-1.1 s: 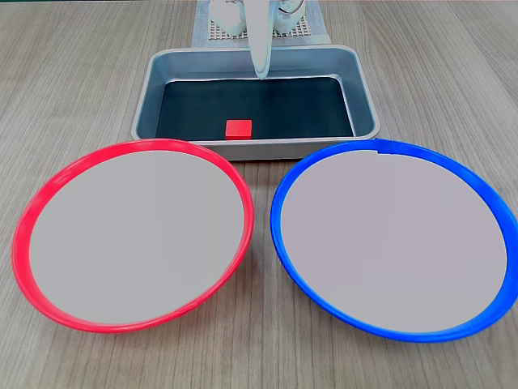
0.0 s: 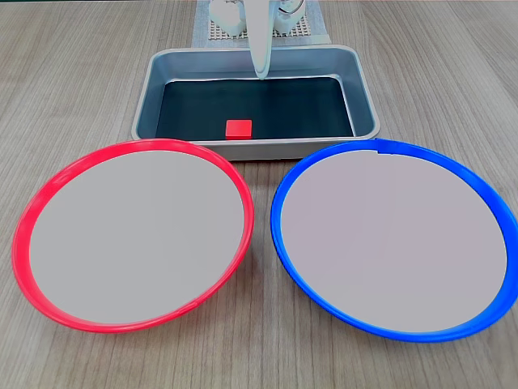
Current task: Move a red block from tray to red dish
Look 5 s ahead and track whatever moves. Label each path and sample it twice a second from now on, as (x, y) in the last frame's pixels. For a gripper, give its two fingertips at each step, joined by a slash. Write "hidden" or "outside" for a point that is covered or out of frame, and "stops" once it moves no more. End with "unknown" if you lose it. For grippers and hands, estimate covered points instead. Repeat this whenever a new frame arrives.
red block: (239, 132) (239, 132) (239, 132) (239, 132) (239, 132) (231, 130) (220, 127) (232, 100) (226, 13) (98, 122) (150, 234)
white robot gripper: (261, 79)/(261, 72) (227, 45)/(227, 37) outside (211, 67)/(235, 57) (209, 114)/(254, 101) (205, 131)/(249, 129) (204, 133)/(236, 130) (202, 126)/(235, 122) outside (111, 118)/(112, 123) (151, 223)/(166, 235)

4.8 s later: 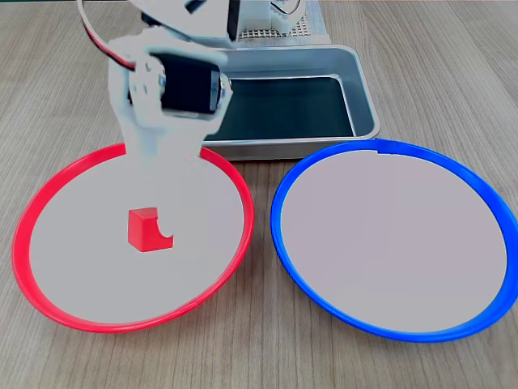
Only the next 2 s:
red block: (150, 229) (150, 242) (150, 254) (151, 259) (151, 259)
white robot gripper: (151, 223)/(166, 235) outside outside outside (264, 79)/(263, 72)

